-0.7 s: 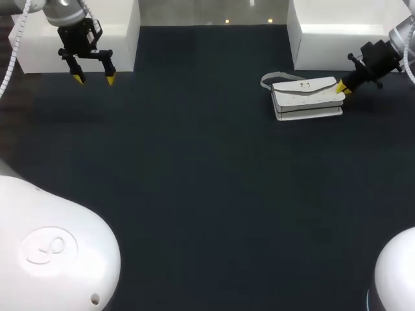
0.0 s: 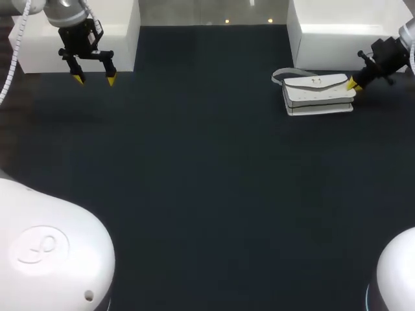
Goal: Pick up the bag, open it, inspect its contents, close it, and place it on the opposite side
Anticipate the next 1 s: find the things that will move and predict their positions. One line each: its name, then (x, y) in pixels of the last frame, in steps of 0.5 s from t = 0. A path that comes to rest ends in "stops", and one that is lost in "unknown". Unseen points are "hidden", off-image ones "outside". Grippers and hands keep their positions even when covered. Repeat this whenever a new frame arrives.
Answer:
white handbag: (318, 94) (338, 87) (350, 84)
robot's right gripper: (351, 88) (374, 80) (386, 77)

